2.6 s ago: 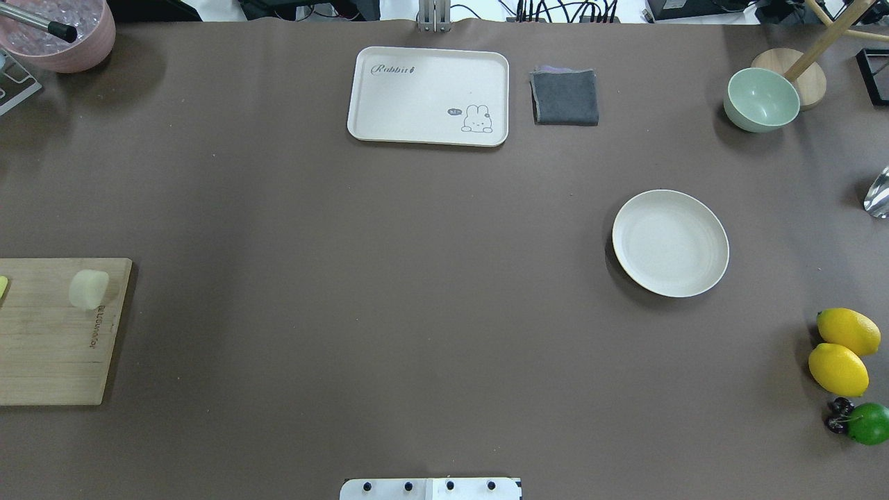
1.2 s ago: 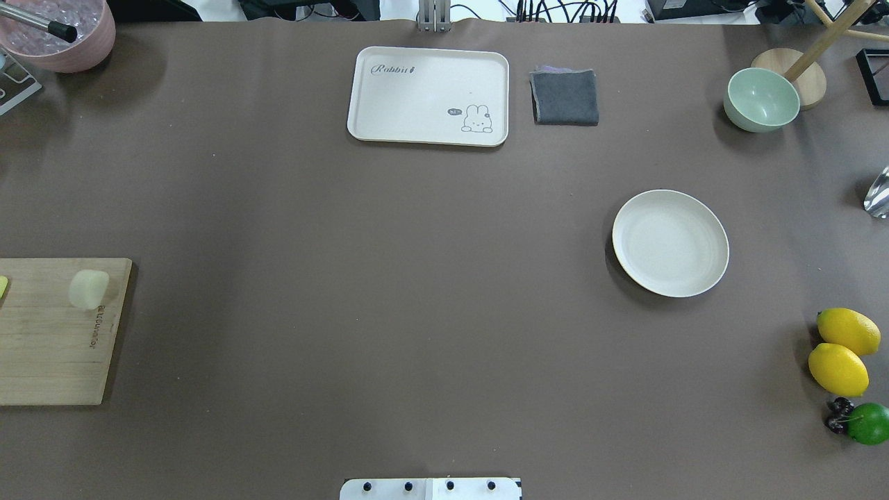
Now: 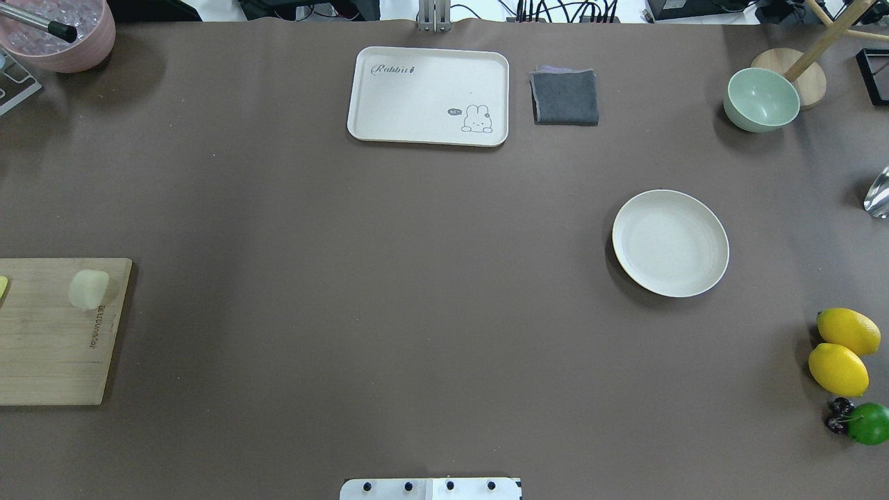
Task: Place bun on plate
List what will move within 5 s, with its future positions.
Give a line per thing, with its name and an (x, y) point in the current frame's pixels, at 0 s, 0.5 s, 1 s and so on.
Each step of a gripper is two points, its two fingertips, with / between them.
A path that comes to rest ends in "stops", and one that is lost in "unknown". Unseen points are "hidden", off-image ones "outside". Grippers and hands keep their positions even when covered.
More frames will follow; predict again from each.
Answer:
robot's right gripper: outside outside outside outside outside (858, 149)/outside (749, 167)/(799, 164) (702, 202)/(747, 201) (708, 229)/(751, 228) (707, 236)/(735, 235) (718, 237)/(720, 237)

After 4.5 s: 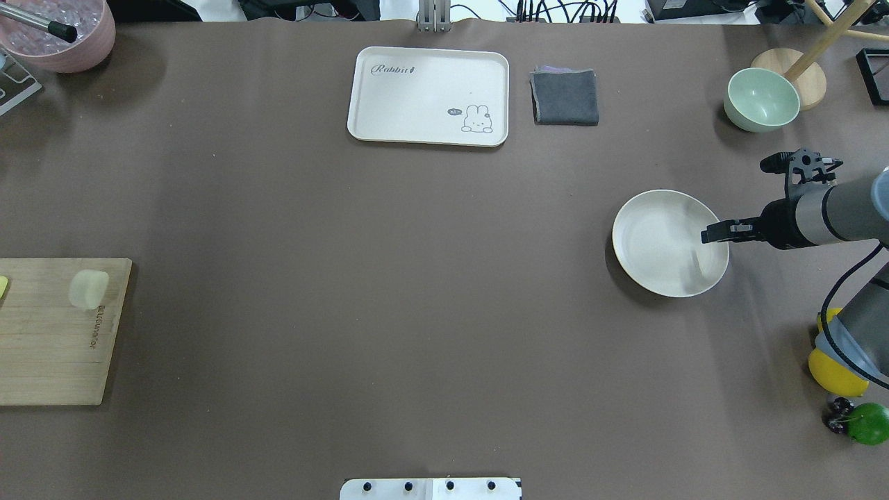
round white plate: (671, 243) (666, 246) (626, 229) (530, 221) (438, 241) (424, 251) (424, 258) stops
robot's left gripper: outside outside outside outside outside outside outside outside (18, 200)/(67, 197) (62, 243)/(110, 245) (67, 262)/(114, 266)
robot's right gripper: (707, 236)/(734, 235) (718, 237)/(720, 237) (688, 225)/(690, 225) (589, 218)/(590, 219) (491, 234)/(493, 235) (483, 242)/(485, 242) (474, 245)/(492, 246) (493, 205)/(545, 212) (551, 170)/(604, 177) (582, 166)/(636, 173) (588, 163)/(641, 171)

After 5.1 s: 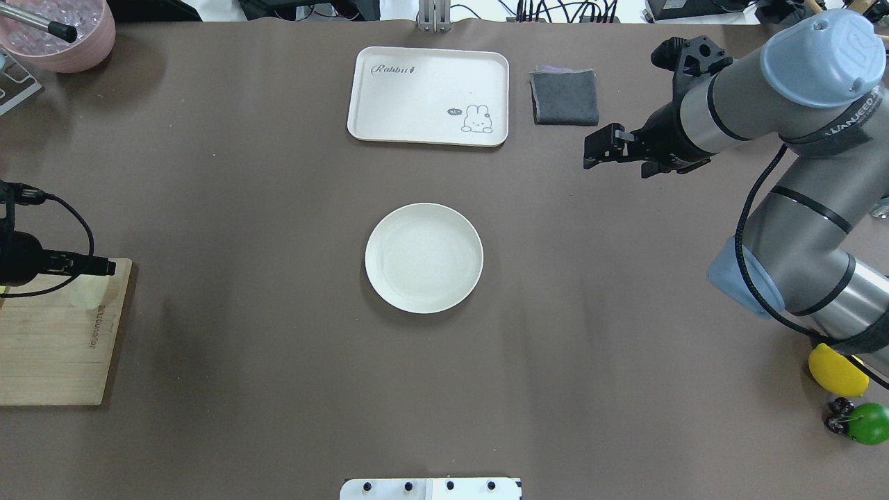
pale steamed bun: (89, 289) (89, 289) (90, 289) (92, 288) (95, 286) (137, 258) (209, 209) (298, 211) (399, 252) (423, 268) (422, 271)
robot's left gripper: (66, 264)/(112, 268) (59, 278)/(100, 283) (68, 282)/(104, 287) (80, 283)/(99, 286) (84, 278)/(102, 281) (115, 256)/(133, 258) (193, 204)/(213, 204) (306, 207)/(327, 205) (393, 259)/(413, 256) (411, 264)/(430, 261) (409, 271)/(442, 266)

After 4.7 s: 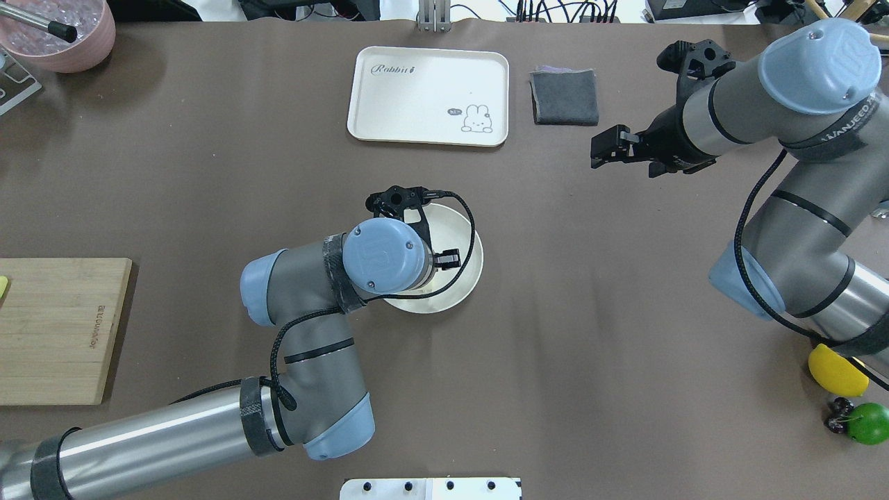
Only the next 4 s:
robot's left gripper: (412, 267)/(432, 264) (404, 269)/(451, 263) (368, 213)/(423, 208) (283, 135)/(339, 137) (157, 117)/(216, 125) outside/(2, 104) outside outside outside
robot's right gripper: (596, 162)/(649, 170) (595, 162)/(648, 170) (603, 165)/(656, 174) (704, 175)/(757, 185) (863, 177)/outside outside outside stops

